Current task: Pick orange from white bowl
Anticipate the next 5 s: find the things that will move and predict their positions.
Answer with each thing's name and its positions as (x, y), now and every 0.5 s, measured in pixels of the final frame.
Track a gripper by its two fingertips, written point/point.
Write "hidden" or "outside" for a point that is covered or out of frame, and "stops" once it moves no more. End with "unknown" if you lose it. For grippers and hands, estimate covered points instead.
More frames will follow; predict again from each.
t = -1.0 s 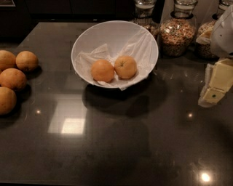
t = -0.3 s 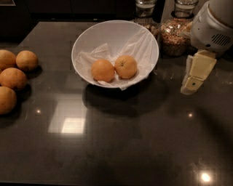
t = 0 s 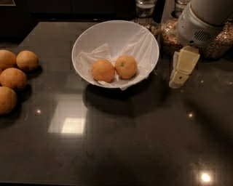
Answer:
robot gripper: (174, 86)/(168, 33) (160, 81)/(154, 33) (153, 78)/(148, 33) (141, 78)/(138, 34) (130, 77)/(129, 34) (129, 76)/(129, 36) (128, 76)/(129, 37) (127, 76)/(128, 39) (125, 77)/(126, 41) (123, 79)/(124, 47) (122, 80)/(122, 51)

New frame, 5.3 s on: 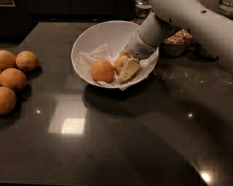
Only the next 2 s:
orange: (126, 67) (125, 66) (125, 66) (127, 59) (129, 51)
robot gripper: (121, 81)/(121, 54) (121, 78)/(120, 56) (121, 78)/(120, 56) (123, 71)/(122, 48) (125, 64)/(124, 40)

